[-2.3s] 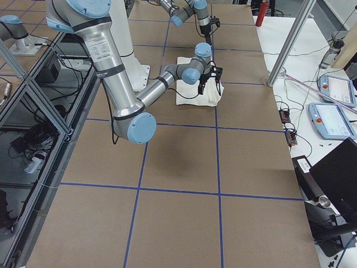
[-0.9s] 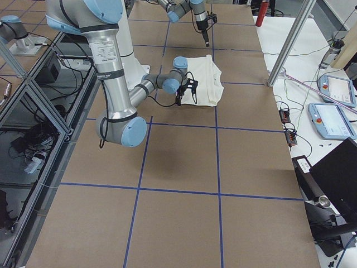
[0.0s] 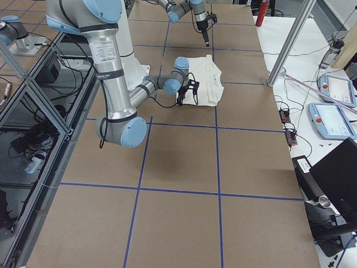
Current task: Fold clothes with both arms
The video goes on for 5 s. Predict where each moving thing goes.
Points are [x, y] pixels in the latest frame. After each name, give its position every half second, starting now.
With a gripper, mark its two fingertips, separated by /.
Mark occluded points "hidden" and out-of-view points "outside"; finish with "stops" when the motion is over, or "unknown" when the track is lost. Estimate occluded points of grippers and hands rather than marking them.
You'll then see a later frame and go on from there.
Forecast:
cream shirt: [199, 82] [194, 86] [189, 89] [181, 92] [172, 94] [166, 95] [166, 95] [166, 95] [167, 95] [167, 95] [174, 92]
robot's left gripper: [206, 42]/[208, 46] [206, 42]/[208, 46] [206, 41]/[208, 46] [207, 41]/[208, 46] [206, 41]/[207, 46] [189, 48]/[191, 53] [167, 62]/[170, 68] [170, 65]/[173, 70] [173, 67]/[175, 71] [174, 69]/[174, 69] [187, 67]/[188, 67]
robot's right gripper: [183, 98]/[181, 106] [182, 103]/[182, 104] [172, 106]/[172, 106] [143, 103]/[143, 103] [130, 96]/[129, 100] [153, 83]/[149, 94] [174, 74]/[168, 87] [178, 74]/[172, 86] stops

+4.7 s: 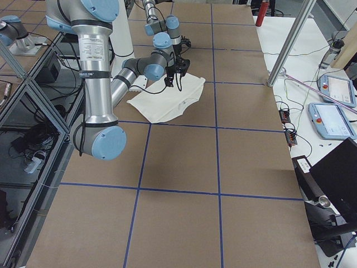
cream shirt: [167, 95] [180, 90] [192, 85] [203, 81] [204, 81] stops
robot's left gripper: [177, 68]/[177, 68] [198, 67]/[198, 67] [219, 60]/[219, 60] [232, 65]/[232, 65] [236, 65]/[236, 65] [233, 58]/[236, 63] [220, 45]/[222, 50] [208, 37]/[209, 42] [206, 37]/[207, 41] stops
robot's right gripper: [178, 74]/[172, 86] [180, 74]/[174, 86] [183, 76]/[177, 89] [185, 77]/[179, 90] [185, 78]/[179, 90] [188, 79]/[182, 91] [188, 78]/[185, 90] [184, 71]/[185, 81] [179, 73]/[183, 81] [175, 79]/[178, 84] [173, 82]/[175, 85]

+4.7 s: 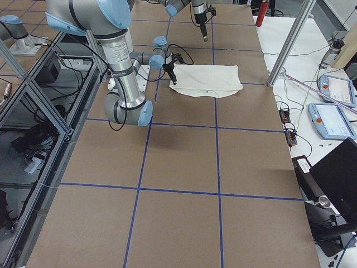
robot's right gripper: [173, 80]/[176, 84] [173, 82]/[175, 85] [175, 83]/[175, 84] [178, 84]/[178, 85] [174, 94]/[174, 94] [174, 94]/[174, 95] [186, 86]/[189, 93] [195, 85]/[198, 93] [193, 89]/[196, 95] [192, 91]/[196, 97] [194, 93]/[197, 99]

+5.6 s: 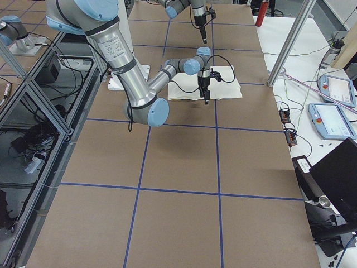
robot's left gripper: [204, 39]/[205, 44] [203, 40]/[205, 44] [188, 51]/[191, 54] [171, 62]/[177, 66] [167, 68]/[174, 72] [168, 68]/[173, 72] [168, 68]/[173, 72] [169, 69]/[172, 71] [169, 71]/[170, 71] [168, 67]/[168, 67] [166, 64]/[167, 64]
robot's right gripper: [201, 97]/[205, 104] [206, 92]/[210, 99] [202, 79]/[205, 88] [198, 78]/[200, 88] [197, 78]/[198, 88] [197, 79]/[198, 88] [197, 79]/[198, 89] [197, 79]/[198, 88] [197, 78]/[198, 88] [197, 78]/[197, 88] [189, 77]/[185, 86]

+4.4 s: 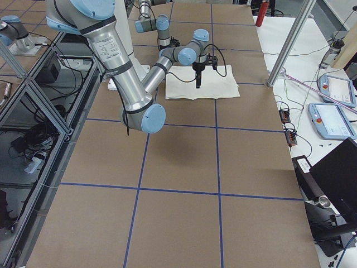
robot's right gripper: [197, 78]/[198, 88] [190, 77]/[188, 86] [177, 80]/[171, 88] [171, 85]/[164, 92] [170, 87]/[163, 94] [170, 87]/[163, 94] [170, 87]/[163, 95] [170, 88]/[163, 95] [170, 89]/[163, 95] [168, 91]/[165, 94] [168, 90]/[167, 91]

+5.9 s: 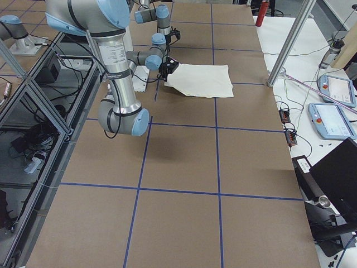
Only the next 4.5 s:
cream shirt: [200, 80] [190, 81] [192, 82] [195, 82] [198, 83] [199, 83] [200, 83] stops
robot's left gripper: [168, 58]/[168, 58] [161, 57]/[161, 57] [164, 55]/[164, 55] [182, 51]/[183, 51] [196, 57]/[196, 57] [203, 59]/[203, 60] [206, 60]/[206, 61] [209, 61]/[209, 62] [212, 61]/[212, 61] [214, 59]/[218, 62]
robot's right gripper: [163, 79]/[163, 79] [155, 73]/[155, 73] [167, 70]/[167, 70] [185, 74]/[185, 74] [197, 79]/[197, 79] [202, 85]/[202, 85] [205, 89]/[205, 89] [208, 87]/[207, 87] [213, 86]/[212, 88] [219, 85]/[212, 92]

